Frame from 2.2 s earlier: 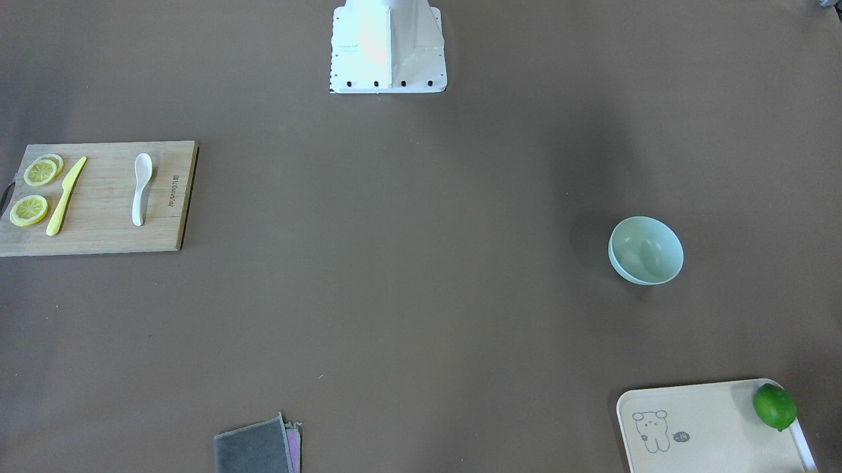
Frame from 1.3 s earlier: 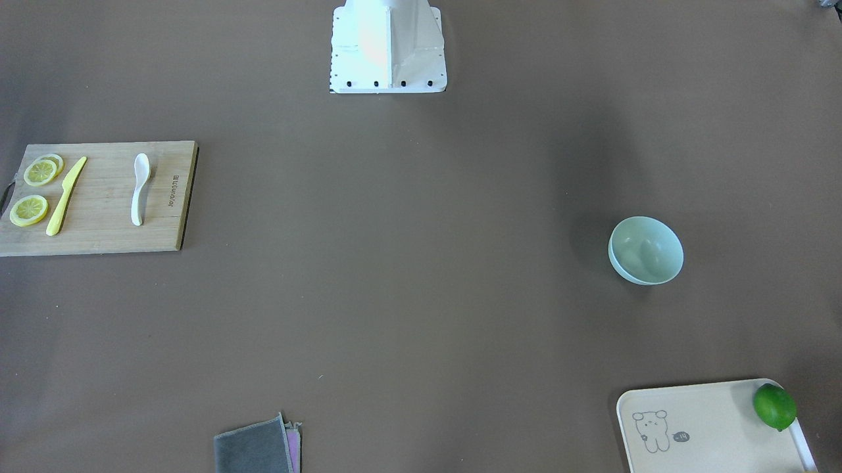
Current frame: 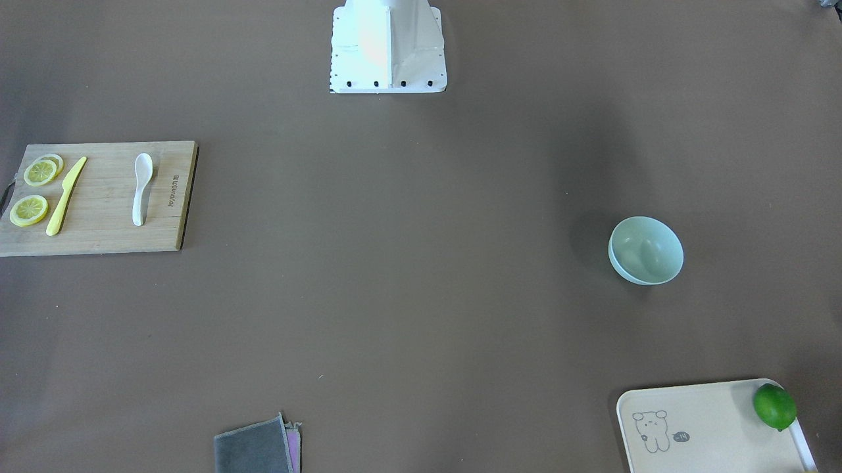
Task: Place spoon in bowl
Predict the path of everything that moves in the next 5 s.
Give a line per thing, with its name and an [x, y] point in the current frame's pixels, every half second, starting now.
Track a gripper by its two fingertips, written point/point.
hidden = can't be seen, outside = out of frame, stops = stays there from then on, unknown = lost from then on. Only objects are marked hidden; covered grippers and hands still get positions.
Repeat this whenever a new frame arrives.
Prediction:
light green bowl: [646, 250] [646, 250] [646, 250] [646, 250] [646, 250] [646, 250] [646, 250] [646, 250] [644, 249] [633, 242] [621, 236]
robot's left gripper: outside outside outside outside outside outside [765, 267]/[717, 256] [705, 277]/[663, 268] [697, 268]/[658, 259] [669, 260]/[657, 257] [653, 241]/[651, 241]

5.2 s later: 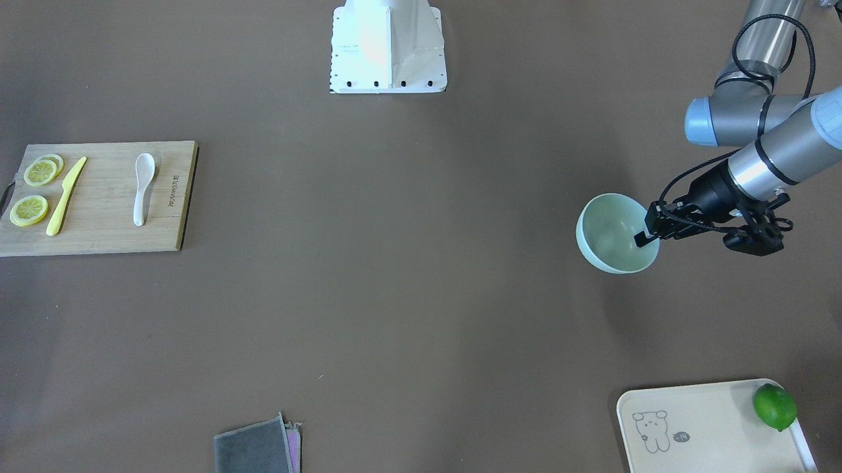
light green bowl: [617, 234] [498, 247] [432, 239] [385, 231] [386, 233] [392, 236] stops
robot's left gripper: [638, 244]/[636, 244] [532, 257]/[530, 257] [439, 237]/[437, 237] [418, 235]/[416, 235] [435, 236]/[417, 237] [456, 234]/[410, 232] [519, 255]/[471, 253] [536, 260]/[488, 258] stops
robot's right gripper: outside outside outside outside outside outside [107, 196]/[53, 204] [148, 189]/[97, 196] [156, 195]/[107, 201] [161, 202]/[117, 206] [148, 206]/[131, 208]

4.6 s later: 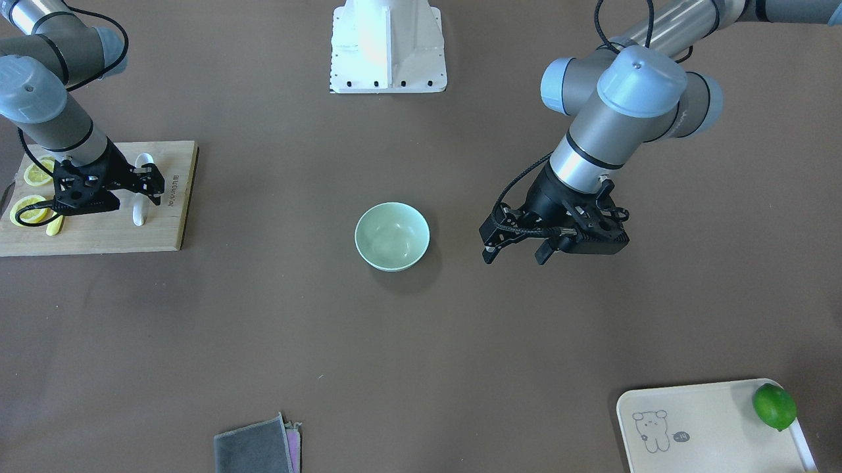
white spoon: [142, 185] [142, 185] [143, 185] [170, 190] [247, 220] [317, 243] [356, 248] [393, 252] stops
robot's left gripper: [536, 261]/[488, 259] [535, 261]/[487, 259] [535, 261]/[486, 259] [544, 263]/[495, 261] [676, 287]/[622, 277] [798, 278]/[742, 271] [830, 271]/[776, 266] [829, 276]/[776, 271] [828, 277]/[774, 272] [840, 277]/[786, 273] outside/[813, 268]
robot's right gripper: [160, 202]/[119, 207] [148, 206]/[131, 207] [150, 205]/[141, 206] [167, 201]/[157, 203] [244, 241]/[233, 243] [365, 271]/[355, 273] [409, 273]/[400, 275] [405, 271]/[395, 273] [418, 245]/[371, 258] [337, 256]/[281, 268] [156, 288]/[90, 298]

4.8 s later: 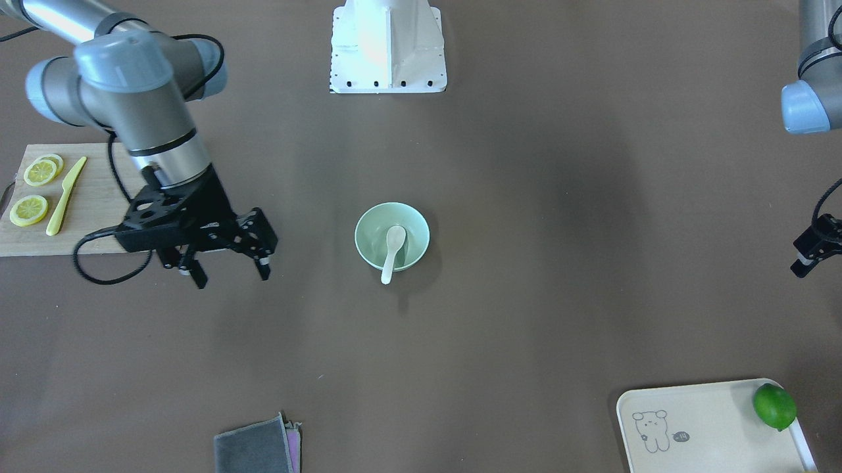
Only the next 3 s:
robot's left gripper: outside/[798, 274] outside outside outside outside outside outside
robot's right gripper: [266, 277]/[208, 286] [22, 275]/outside outside outside stops

